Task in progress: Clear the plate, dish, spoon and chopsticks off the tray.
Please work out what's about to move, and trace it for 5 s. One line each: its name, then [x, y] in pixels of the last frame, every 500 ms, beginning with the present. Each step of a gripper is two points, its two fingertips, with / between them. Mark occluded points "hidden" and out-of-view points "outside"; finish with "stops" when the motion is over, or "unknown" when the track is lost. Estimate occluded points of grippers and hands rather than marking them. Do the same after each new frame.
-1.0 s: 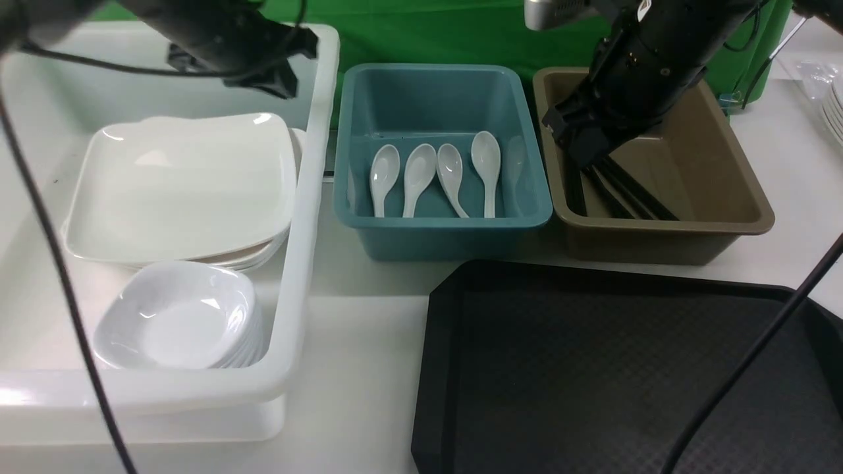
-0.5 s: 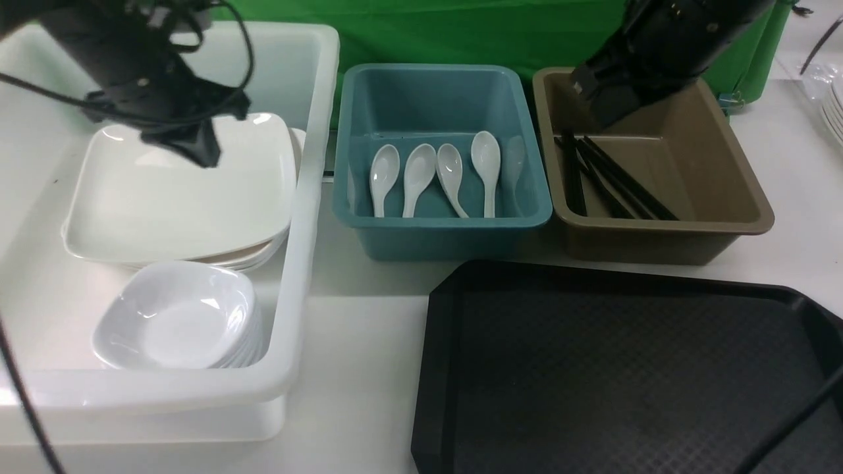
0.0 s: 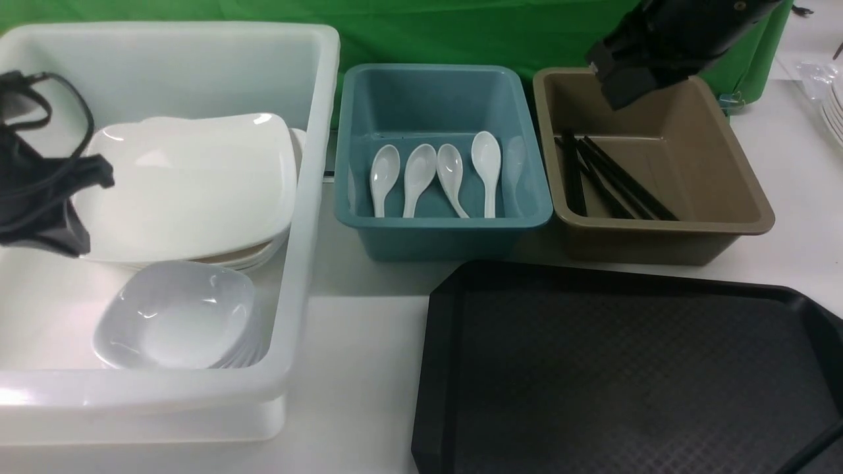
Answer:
robot's left gripper: [73, 247]/[75, 246] [78, 268]/[79, 268] [31, 253]/[32, 253] [67, 255]/[68, 255] [65, 226]/[66, 225] [84, 101]/[85, 100] [165, 158]/[167, 158] [60, 394]/[62, 395] [3, 414]/[5, 414] [1, 411]/[3, 411] outside
robot's right gripper: [607, 63]/[613, 60] [606, 63]/[614, 60] [606, 64]/[614, 60] [605, 64]/[614, 60] [604, 64]/[615, 59] outside outside outside outside stops

